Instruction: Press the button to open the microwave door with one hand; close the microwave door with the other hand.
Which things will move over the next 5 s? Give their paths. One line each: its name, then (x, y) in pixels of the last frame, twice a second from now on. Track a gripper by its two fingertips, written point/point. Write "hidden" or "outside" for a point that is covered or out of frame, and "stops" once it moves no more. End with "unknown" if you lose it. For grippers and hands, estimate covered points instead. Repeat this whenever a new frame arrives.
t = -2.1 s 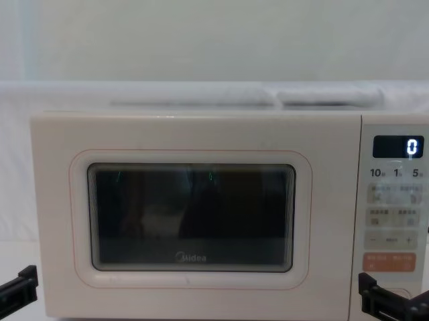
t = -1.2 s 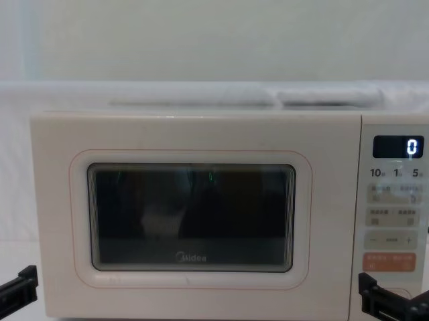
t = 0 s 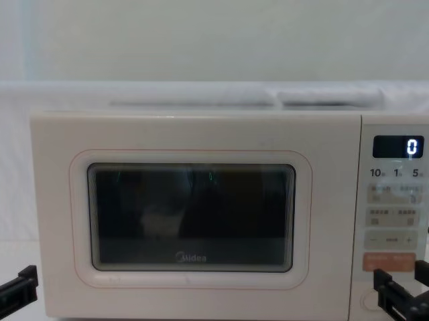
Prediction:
right gripper: (379, 277)/(420, 269) (391, 276)/(414, 272) (401, 276)/(409, 274) (402, 277)/(410, 275) (404, 284)/(412, 282) (393, 298)/(401, 296) (386, 307)/(394, 305) (384, 306)/(392, 305) (385, 303)/(393, 302) (388, 302)/(395, 301) (385, 300)/(391, 299)

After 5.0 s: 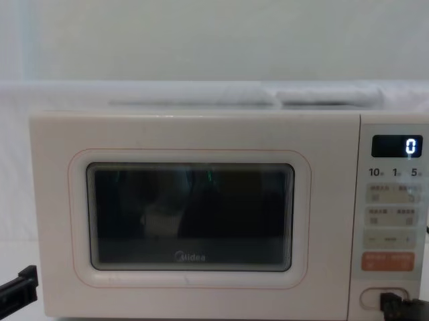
cream microwave door with window: (196, 215) (195, 215) (195, 215) (187, 219) (174, 226) (59, 225) (31, 221) stops
right gripper: (385, 300)/(391, 299) (383, 299)/(389, 297) (382, 298)/(388, 296) (381, 298)/(387, 297) (379, 299)/(386, 297) (391, 311)/(398, 310) (408, 314)/(416, 312) (421, 303)/(426, 295) (424, 297)/(428, 284) stops

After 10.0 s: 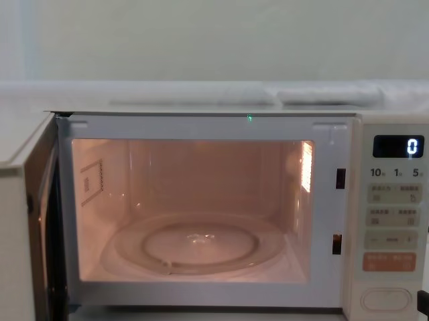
cream microwave door with window: (30, 221) (30, 221) (30, 221) (30, 221) (106, 225) (168, 227) (186, 224) (204, 222) (203, 220) (202, 218) (200, 217)
left gripper: outside outside outside outside (74, 183)/(83, 185) (101, 174)/(110, 176) (146, 159)/(155, 161) (191, 144)/(199, 146) (197, 143)/(205, 145) (204, 142)/(212, 144) (208, 137)/(216, 139)

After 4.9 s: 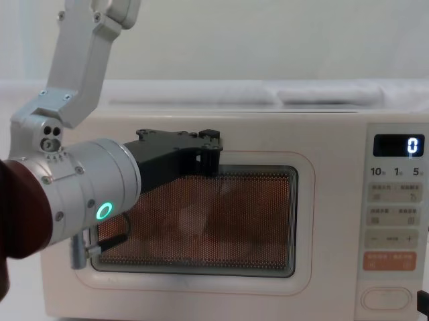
left gripper: (208, 136)/(216, 138) (208, 138)/(216, 140) (208, 140)/(215, 142) (205, 141)/(213, 143) (204, 138)/(212, 140) (204, 147)/(216, 149) (175, 161)/(209, 168) (108, 192)/(170, 206) (66, 228)/(139, 243) (49, 258)/(122, 271) (31, 289)/(105, 300)

